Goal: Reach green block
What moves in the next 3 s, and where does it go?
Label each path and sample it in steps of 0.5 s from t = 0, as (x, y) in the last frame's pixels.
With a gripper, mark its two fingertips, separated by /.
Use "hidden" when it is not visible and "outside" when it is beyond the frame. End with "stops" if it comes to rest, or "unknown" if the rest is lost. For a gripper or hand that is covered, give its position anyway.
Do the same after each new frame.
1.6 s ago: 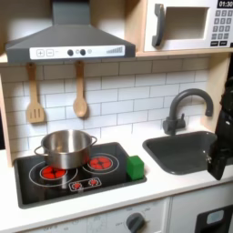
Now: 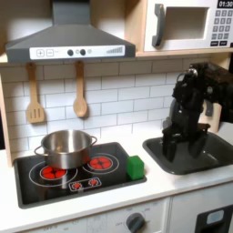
black robot gripper: (171, 162)/(194, 157) (160, 158)/(184, 154) (149, 155)/(173, 150) (137, 156)/(161, 152) (129, 162)/(152, 157) (126, 167)/(148, 162) (125, 168)/(146, 164)

